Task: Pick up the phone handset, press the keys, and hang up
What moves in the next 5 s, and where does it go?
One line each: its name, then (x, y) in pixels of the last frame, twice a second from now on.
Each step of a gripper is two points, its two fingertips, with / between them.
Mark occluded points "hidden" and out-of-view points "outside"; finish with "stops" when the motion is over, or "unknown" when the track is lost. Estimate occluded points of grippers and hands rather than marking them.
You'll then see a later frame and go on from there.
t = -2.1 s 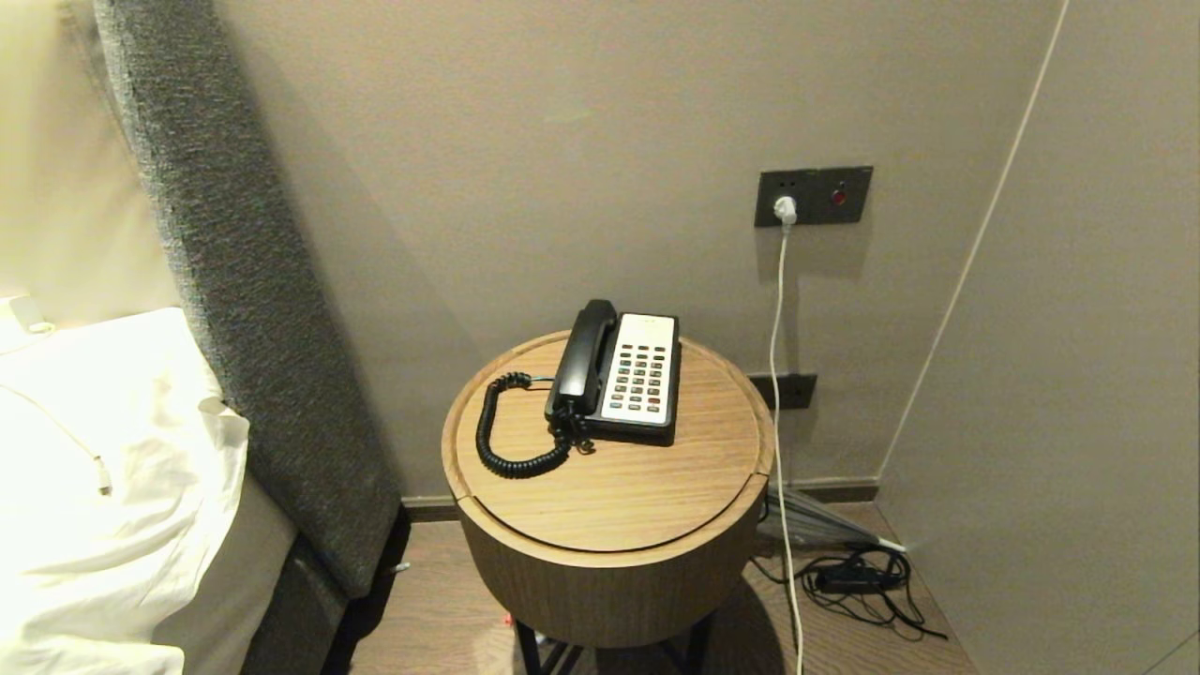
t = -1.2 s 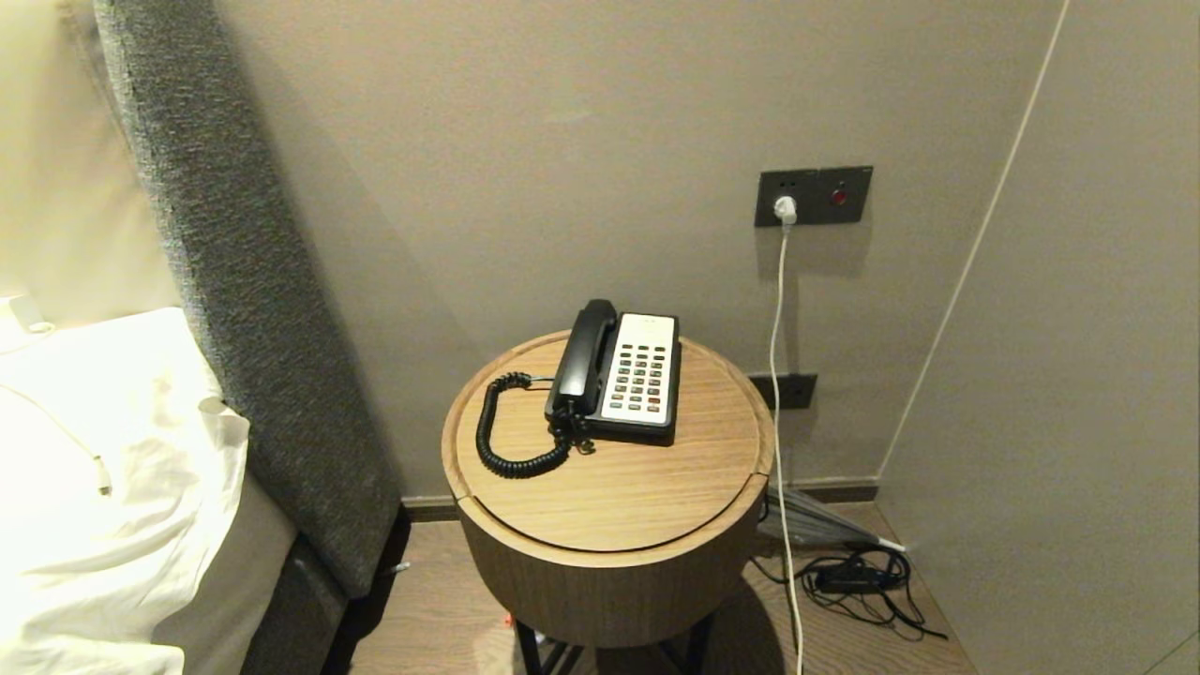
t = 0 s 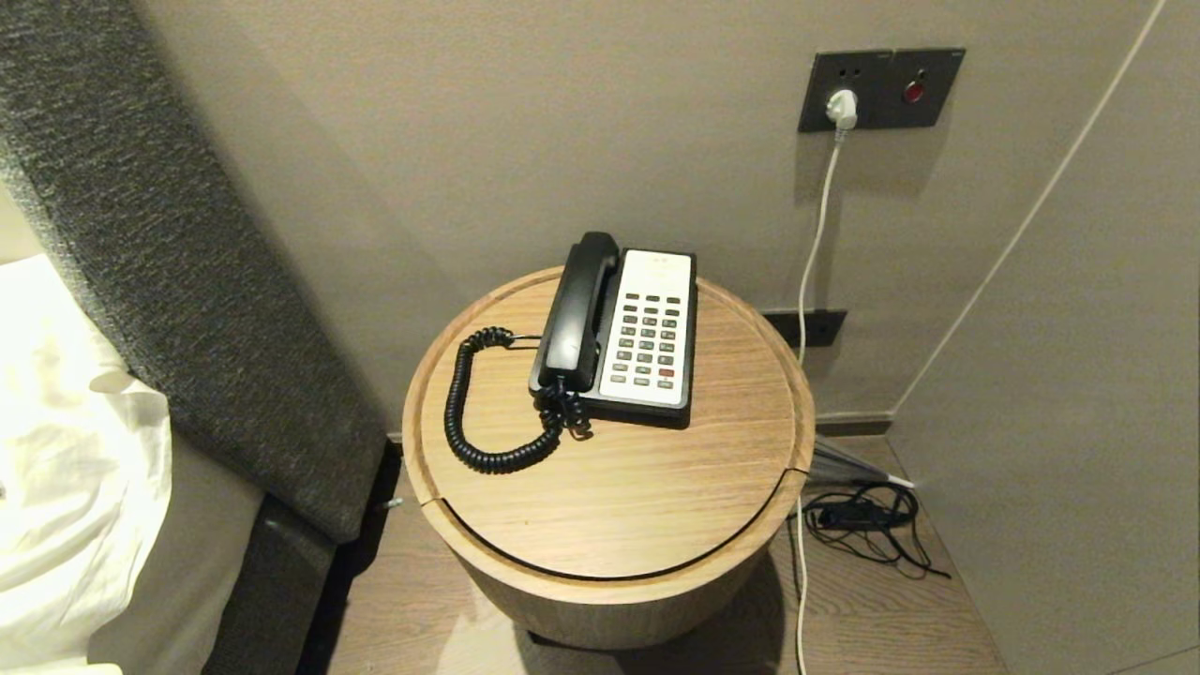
black phone handset: (579, 309) (577, 290) (575, 279) stops
telephone base with white keypad: (617, 336) (618, 317) (619, 307) stops
robot's left gripper: outside outside outside outside outside outside (416, 101)/(421, 100) (527, 167)/(540, 170) (517, 186)/(611, 216) (526, 191)/(645, 226) (507, 199)/(630, 235)

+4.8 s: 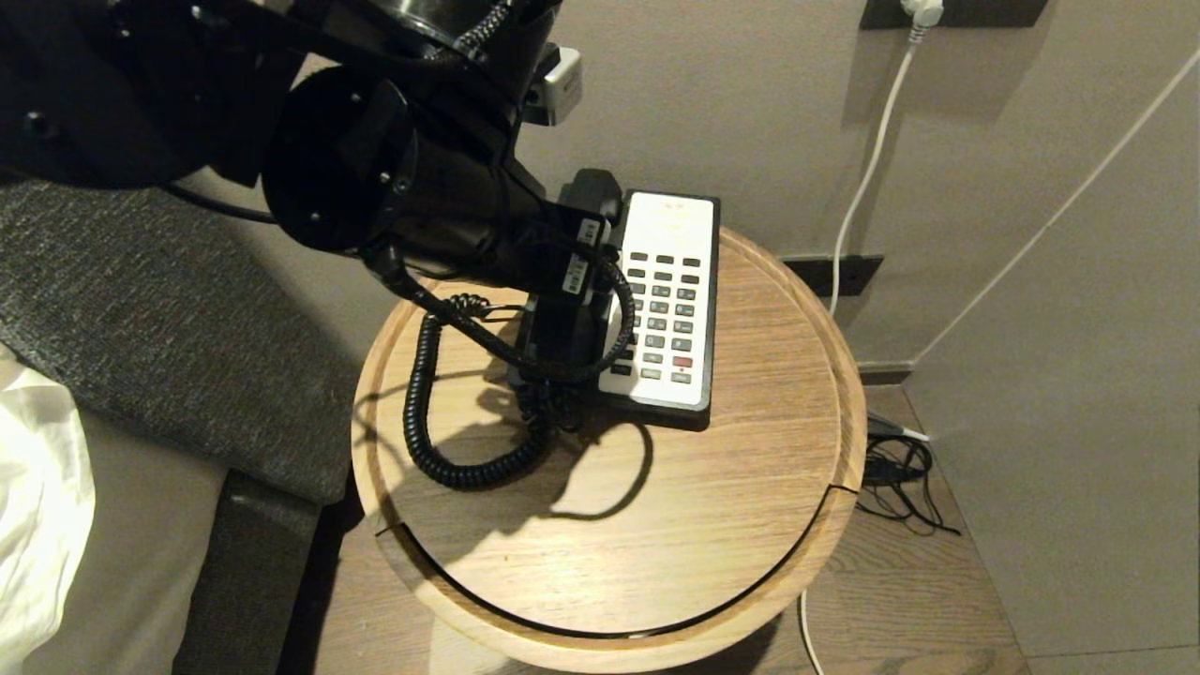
black phone handset: (574, 277) (574, 277) (572, 277) (565, 275) (555, 269) (545, 263) (511, 243) (378, 207) (187, 165) (112, 111) (37, 56)
robot's left gripper: (513, 198)/(635, 235) (512, 201)/(636, 238) (516, 208)/(630, 242) (549, 215)/(596, 228) (548, 212)/(596, 225) (542, 197)/(591, 210) (515, 159)/(571, 168) (429, 111)/(495, 109) (193, 1)/outside outside outside

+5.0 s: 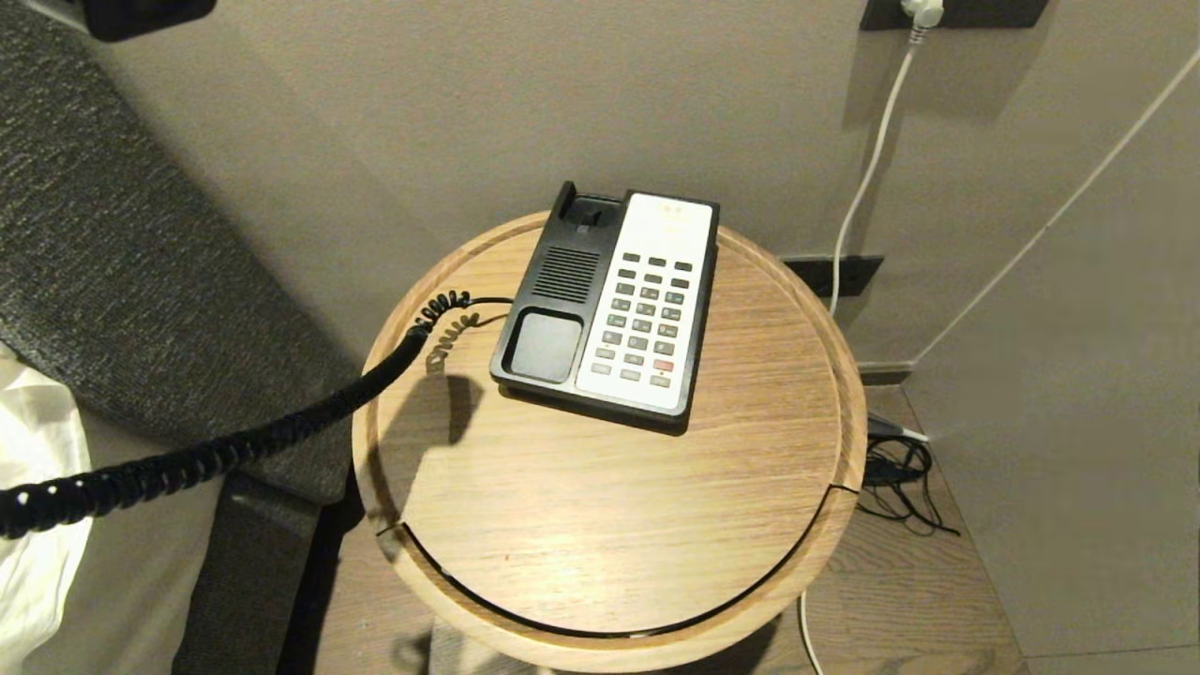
black phone handset: (37, 56) (28, 47) (19, 38) (17, 36) (16, 34) (15, 34) (15, 34) (15, 34) (18, 37) stops
robot's right gripper: outside outside outside outside outside (1011, 156)/(1012, 158) (716, 248)/(719, 248) (633, 237)/(635, 238) (627, 255)/(630, 255) (624, 258)/(626, 259) (635, 264)/(637, 265)

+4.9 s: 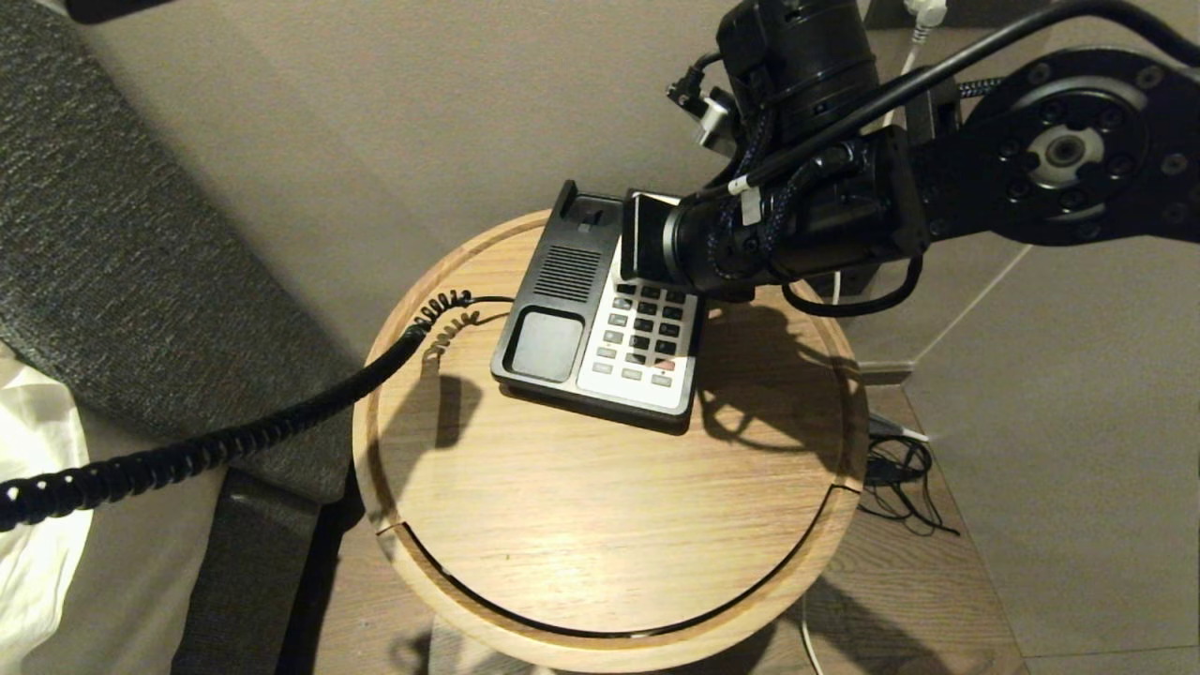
black phone handset: (19, 41) (18, 56) (15, 56) (15, 56) (15, 75) (15, 81) (15, 84) (12, 84) (11, 87) (11, 92) (10, 99)
robot's right gripper: (631, 262)/(633, 262) (639, 267)/(641, 268) (640, 251)/(642, 251) (642, 249)/(644, 250) (651, 269)/(653, 269) (649, 282)/(651, 282) (649, 291)/(651, 292) (651, 286)/(653, 287) (657, 277)/(660, 277) (648, 297)/(650, 298) (638, 302)/(641, 302)

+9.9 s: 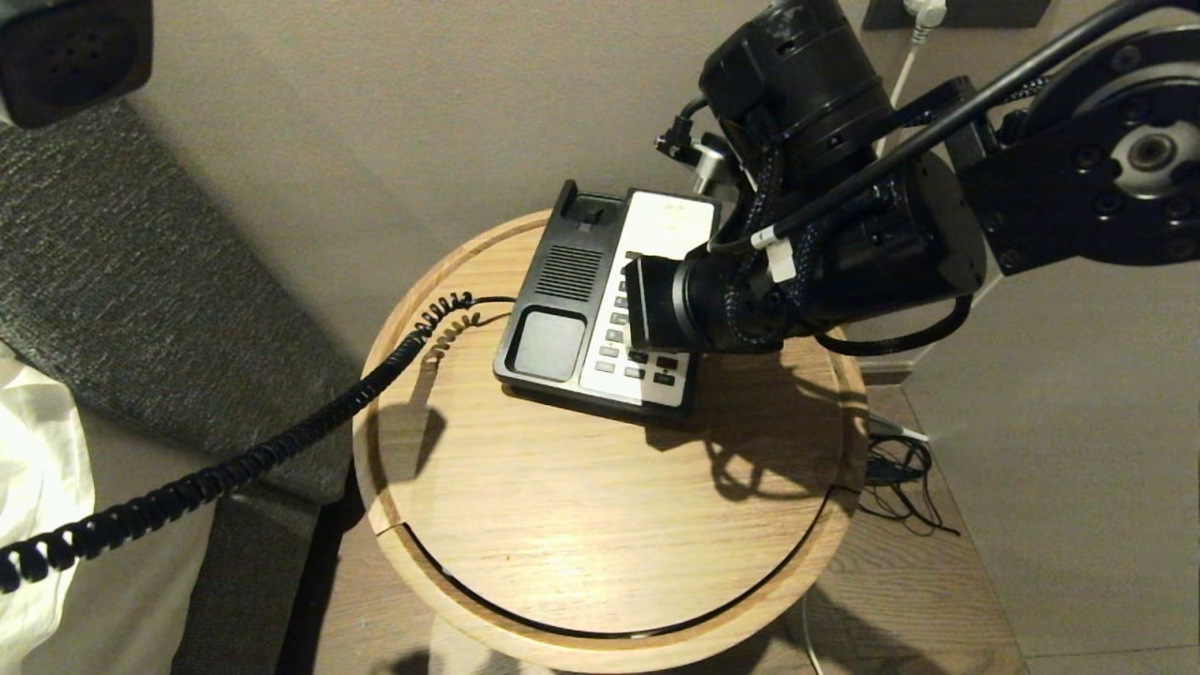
black phone handset: (4, 114) (4, 114) (4, 114) (3, 115) (2, 116) (2, 121) (3, 126) (4, 130) (5, 134) (28, 160) (66, 202)
robot's right gripper: (640, 319)/(643, 319) (646, 316)/(648, 316) (650, 316)/(652, 316) (651, 329)/(653, 329) (649, 321)/(651, 321) (651, 310)/(654, 310) (667, 339)/(670, 339) (666, 351)/(669, 351) (662, 357)/(664, 357) (674, 335)/(677, 335) (788, 253)/(791, 254)

